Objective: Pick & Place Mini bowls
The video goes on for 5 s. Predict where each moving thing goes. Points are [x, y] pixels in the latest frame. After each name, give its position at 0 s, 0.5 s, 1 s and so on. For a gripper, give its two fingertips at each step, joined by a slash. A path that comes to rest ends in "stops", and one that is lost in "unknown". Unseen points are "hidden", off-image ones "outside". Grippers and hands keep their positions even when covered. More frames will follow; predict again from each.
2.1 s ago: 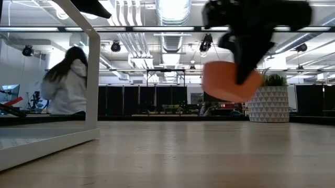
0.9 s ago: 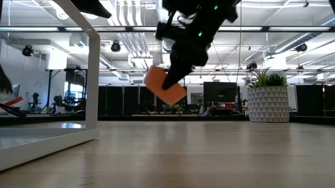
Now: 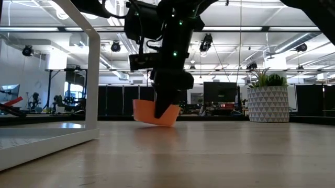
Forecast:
orange mini bowl: [156, 113] [154, 116] [154, 116] [154, 116] [154, 116] [154, 116] [154, 116] [152, 117] [149, 117] [135, 100] [116, 71]
robot's left gripper: [109, 15]/[109, 15] [109, 15]/[109, 15] [108, 16]/[108, 16] [117, 27]/[118, 24] [122, 50]/[126, 46] [121, 82]/[126, 81] [126, 99]/[132, 98] [128, 107]/[134, 107] [129, 112]/[135, 112] [133, 104]/[133, 104] [112, 69]/[112, 69]
robot's right gripper: [154, 119]/[154, 119] [153, 114]/[152, 113] [165, 67]/[164, 67] [187, 26]/[186, 28] [210, 23]/[208, 25] [215, 23]/[213, 25] stops

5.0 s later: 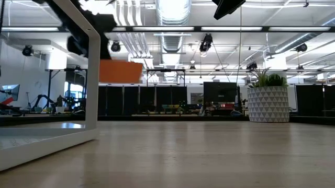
orange mini bowl: [116, 71] [40, 28] hidden hidden hidden hidden hidden hidden hidden hidden hidden
robot's left gripper: [112, 69]/[112, 69] [69, 38]/[69, 38] [8, 25]/[8, 25] outside outside outside outside outside outside outside outside

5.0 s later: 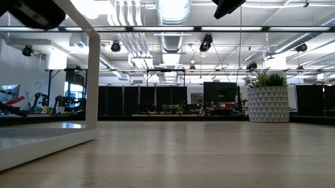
robot's left gripper: outside outside outside outside outside outside outside outside [44, 14]/[44, 14] [45, 26]/[45, 26] [46, 28]/[46, 28]
robot's right gripper: [214, 21]/[212, 23] outside outside outside outside outside outside outside [312, 9]/[312, 9] [311, 19]/[311, 19] [311, 28]/[311, 28]

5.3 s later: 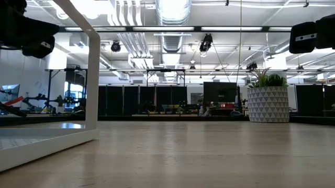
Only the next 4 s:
robot's right gripper: [310, 31]/[310, 31] [279, 41]/[279, 41] stops

